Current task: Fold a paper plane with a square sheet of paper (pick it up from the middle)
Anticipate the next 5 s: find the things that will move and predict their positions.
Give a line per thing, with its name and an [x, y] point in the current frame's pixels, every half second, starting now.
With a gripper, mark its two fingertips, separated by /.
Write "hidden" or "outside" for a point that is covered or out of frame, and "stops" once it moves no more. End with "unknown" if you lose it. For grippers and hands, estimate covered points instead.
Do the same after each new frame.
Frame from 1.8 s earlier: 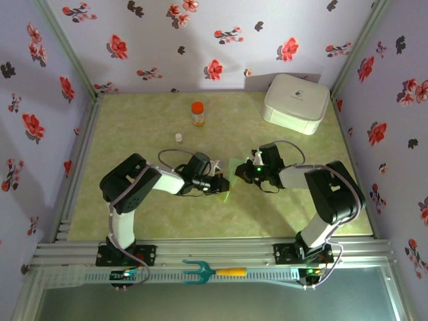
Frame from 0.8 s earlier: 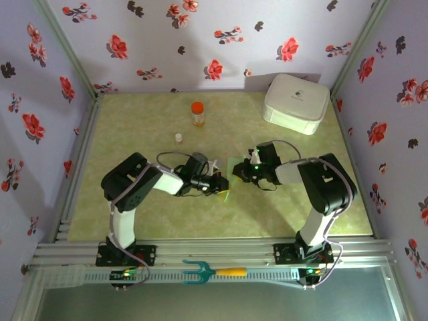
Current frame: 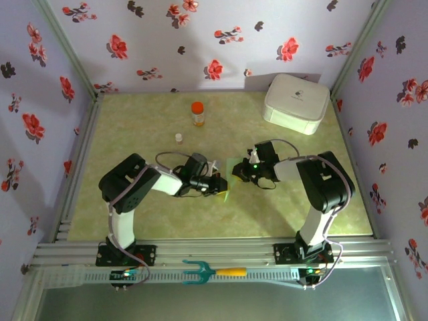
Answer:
robot's left gripper: [230, 190]/[230, 190] [228, 193]/[229, 193] [228, 196]/[228, 195] [226, 199]/[227, 199] [226, 201]/[226, 201] [222, 204]/[223, 203] [236, 181]/[237, 180] [236, 188]/[236, 188] [232, 193]/[233, 193] [224, 203]/[225, 203] [226, 187]/[226, 187]

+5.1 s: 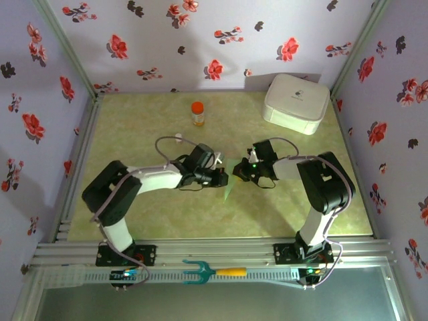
robot's left gripper: [228, 182]/[229, 182] [233, 183]/[233, 183] [229, 189]/[230, 189] [229, 190]/[230, 190] [229, 190]/[229, 190] [229, 190]/[229, 190] [229, 191]/[229, 191] [228, 192]/[228, 192] [239, 181]/[239, 181] [235, 193]/[235, 193] [225, 204]/[225, 204]
robot's right gripper: [233, 174]/[234, 175] [233, 174]/[234, 175] [237, 168]/[238, 168] [230, 177]/[230, 178] [232, 178]/[232, 178] [241, 168]/[241, 168] [249, 158]/[250, 159] [239, 174]/[239, 174] stops

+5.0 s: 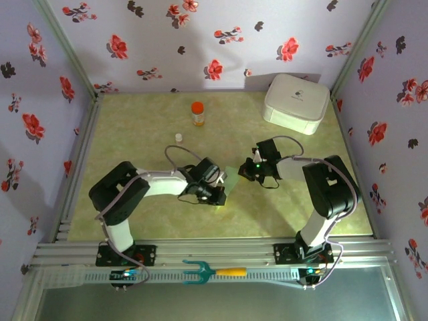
robot's left gripper: [224, 204]/[225, 204] [225, 189]/[226, 189] [227, 188]/[227, 188] stops
robot's right gripper: [240, 174]/[240, 174] [240, 174]/[240, 174] [240, 174]/[240, 174] [233, 175]/[234, 175] [242, 170]/[243, 170] [235, 183]/[235, 183] [231, 187]/[231, 188] [231, 191]/[231, 192] [236, 173]/[236, 173] [240, 170]/[240, 170] [247, 164]/[250, 166]

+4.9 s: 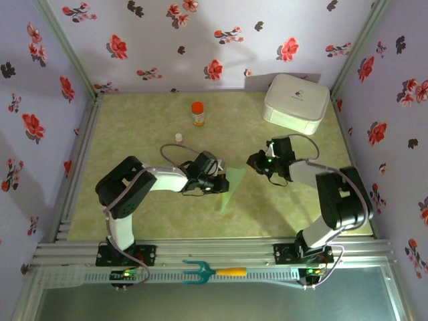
green paper plane: [231, 185] [231, 185] [231, 185] [231, 185] [232, 186] [232, 186] [232, 186] [224, 183] [210, 181] [203, 182] [203, 184]
robot's left gripper: [229, 189]/[229, 189] [221, 179]/[226, 178] [218, 189]/[222, 188] [221, 190]/[226, 189] [225, 192]/[227, 191] [226, 194]/[228, 194] [228, 194]/[231, 194] [228, 194]/[228, 194] [208, 177]/[208, 177] [203, 188]/[204, 188] [204, 189]/[205, 189]
robot's right gripper: [247, 163]/[249, 165] [242, 178]/[246, 181] [238, 182]/[241, 185] [237, 186]/[240, 188] [235, 188]/[238, 190] [234, 188]/[237, 190] [233, 187]/[236, 189] [234, 185]/[238, 188] [241, 183]/[245, 185] stops

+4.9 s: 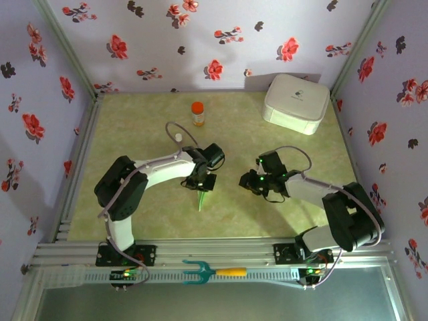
robot's left gripper: [204, 189]/[204, 189] [203, 189]/[206, 189] [204, 189]/[207, 190] [204, 190]/[208, 190] [203, 189]/[209, 190] [202, 189]/[211, 189] [201, 188]/[211, 187] [199, 179]/[210, 178] [157, 165]/[176, 161] [106, 156]/[131, 148] [110, 158]/[135, 153]
robot's right gripper: [240, 184]/[244, 187] [239, 185]/[243, 188] [238, 185]/[243, 188] [238, 185]/[242, 188] [237, 185]/[242, 188] [237, 185]/[242, 188] [237, 181]/[242, 184] [245, 170]/[253, 173] [290, 148]/[312, 154] [294, 151]/[314, 155] [288, 148]/[311, 152]

